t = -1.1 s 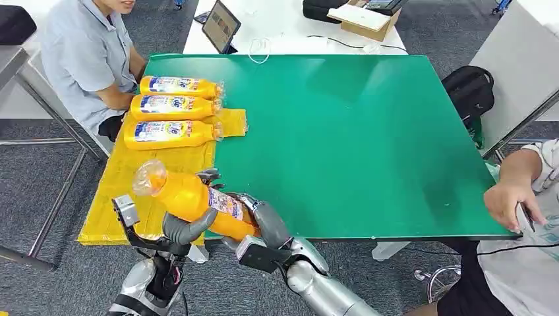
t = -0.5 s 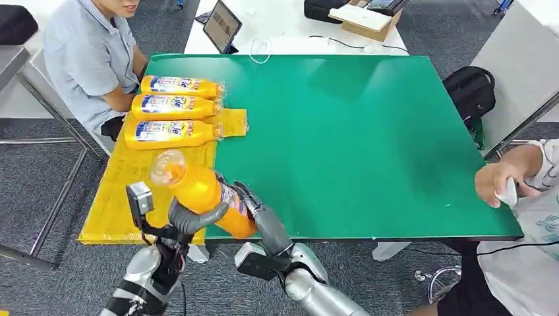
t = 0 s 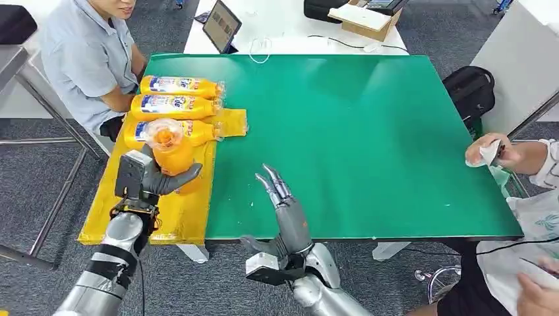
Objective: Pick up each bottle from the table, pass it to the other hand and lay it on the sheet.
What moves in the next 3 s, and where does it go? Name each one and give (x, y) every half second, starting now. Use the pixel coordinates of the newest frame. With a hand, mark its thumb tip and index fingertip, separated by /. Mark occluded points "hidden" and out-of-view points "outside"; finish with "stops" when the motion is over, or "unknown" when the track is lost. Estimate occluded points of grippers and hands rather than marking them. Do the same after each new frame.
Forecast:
orange juice bottle: (175, 157) (182, 159) (185, 168) (187, 180) (188, 183) (195, 186) (197, 187)
computer mouse: (540, 273) (453, 251) (428, 246) (418, 245) (439, 234) (487, 241) hidden
white tissue: (486, 154) (496, 155) (496, 157) (494, 159) (494, 162) (500, 163) (517, 156)
left robot hand: (200, 166)/(162, 143) (203, 176)/(189, 144) (207, 186)/(201, 154) (211, 196)/(209, 166) (214, 199)/(213, 168) (233, 197)/(226, 153) (222, 174)/(194, 130)
right robot hand: (242, 238)/(256, 175) (275, 219)/(286, 159) (278, 218)/(286, 159) (273, 221)/(278, 163) (270, 222)/(274, 166) (271, 223)/(276, 167) (274, 224)/(279, 169)
human hand on the left: (540, 260)/(520, 276) (453, 240)/(437, 255) (429, 236)/(413, 248) (421, 237)/(404, 246) (445, 223)/(422, 233) (496, 228)/(466, 234) (538, 257)/(520, 267)
human hand on the right: (501, 155)/(476, 161) (509, 155)/(483, 164) (509, 157)/(484, 166) (507, 159)/(482, 167) (507, 163)/(484, 170) (512, 164)/(490, 172) (528, 159)/(504, 166)

